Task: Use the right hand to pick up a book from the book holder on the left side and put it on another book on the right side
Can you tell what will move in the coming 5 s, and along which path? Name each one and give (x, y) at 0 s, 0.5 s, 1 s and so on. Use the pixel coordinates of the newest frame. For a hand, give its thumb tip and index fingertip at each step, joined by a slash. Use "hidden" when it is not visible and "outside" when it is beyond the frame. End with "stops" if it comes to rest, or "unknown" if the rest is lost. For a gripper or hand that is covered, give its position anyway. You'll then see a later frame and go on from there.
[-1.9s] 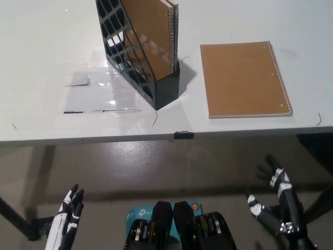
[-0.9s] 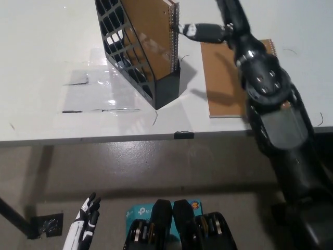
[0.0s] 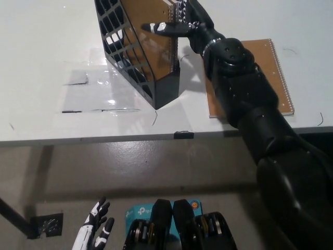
brown spiral notebook: (145, 31) (145, 31) (146, 29) (142, 19) (138, 0) (169, 4) (187, 23) (209, 25) (257, 6) (260, 6) (241, 34)
left hand: (112, 218)/(104, 198) (110, 219)/(104, 198) (106, 220)/(105, 200) (107, 217)/(107, 197) (107, 216)/(108, 196) (108, 216)/(109, 196) (108, 217)/(109, 198) (106, 220)/(110, 202) (105, 224)/(110, 207) stops
right hand: (142, 27)/(171, 0) (141, 31)/(169, 0) (154, 24)/(172, 5) (151, 7)/(170, 1) (150, 0)/(170, 0) (187, 0)/(203, 0) (215, 0)/(228, 0) (247, 0)/(258, 0) (299, 0)/(309, 0) (302, 0)/(310, 0) (273, 0)/(281, 1)

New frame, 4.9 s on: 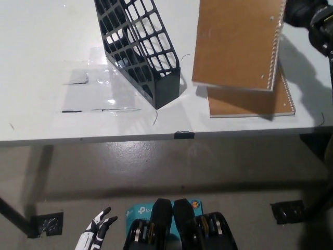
brown spiral notebook: (240, 31) (245, 47) (249, 65) (248, 78) (241, 74) (230, 66) (225, 66) stops
left hand: (105, 224)/(110, 208) (104, 224)/(110, 207) (104, 224)/(110, 207) (104, 224)/(110, 206) (105, 224)/(110, 206) (104, 225)/(111, 207) (105, 223)/(112, 207) (106, 214)/(111, 197) (107, 195)/(107, 176) (105, 174)/(107, 153) (100, 173)/(105, 153)
right hand: (272, 0)/(281, 0) (277, 0)/(282, 3) (279, 6)/(281, 12) (275, 17)/(277, 24) (272, 14)/(275, 25) (274, 6)/(279, 15) (281, 1)/(295, 0) (288, 12)/(312, 5) (293, 51)/(325, 28) (273, 119)/(303, 87) (234, 167)/(255, 128)

